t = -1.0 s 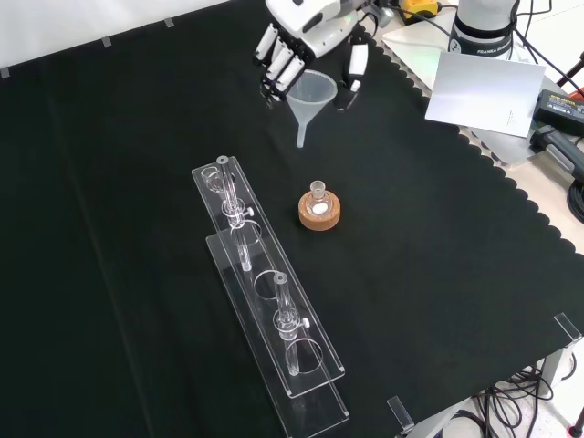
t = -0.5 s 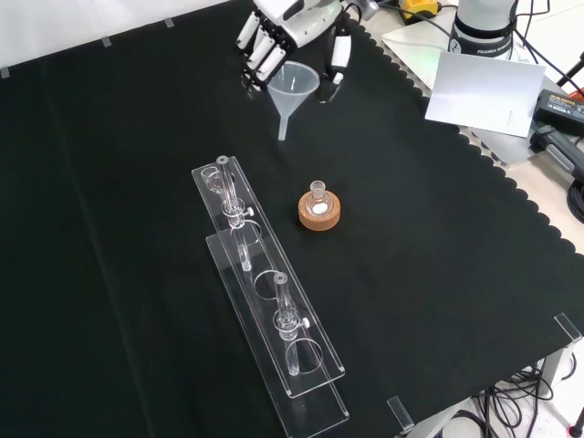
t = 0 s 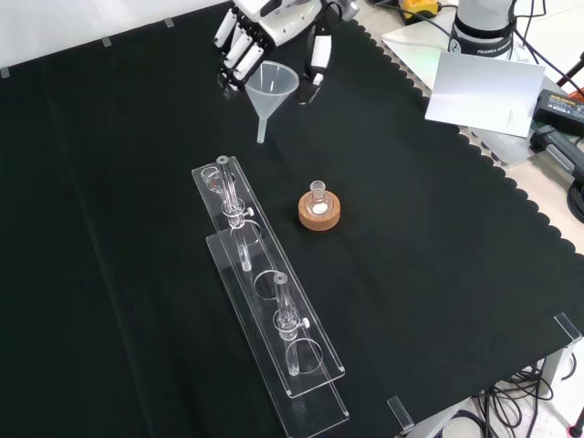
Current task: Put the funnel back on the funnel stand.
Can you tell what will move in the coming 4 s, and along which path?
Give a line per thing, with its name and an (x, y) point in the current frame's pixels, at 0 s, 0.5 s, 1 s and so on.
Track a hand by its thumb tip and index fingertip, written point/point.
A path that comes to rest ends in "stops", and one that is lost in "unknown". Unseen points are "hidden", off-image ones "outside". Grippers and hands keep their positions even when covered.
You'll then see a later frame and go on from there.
translucent plastic funnel: (270, 92) (245, 104) (224, 115) (216, 126) (215, 140) (217, 153) (218, 168) stops
white five-fingered robot hand: (303, 100)/(232, 95) (279, 113)/(206, 108) (258, 123)/(184, 121) (251, 133)/(178, 135) (249, 147)/(176, 151) (252, 159)/(179, 166) (259, 168)/(170, 176) (282, 149)/(184, 152) (308, 111)/(213, 108)

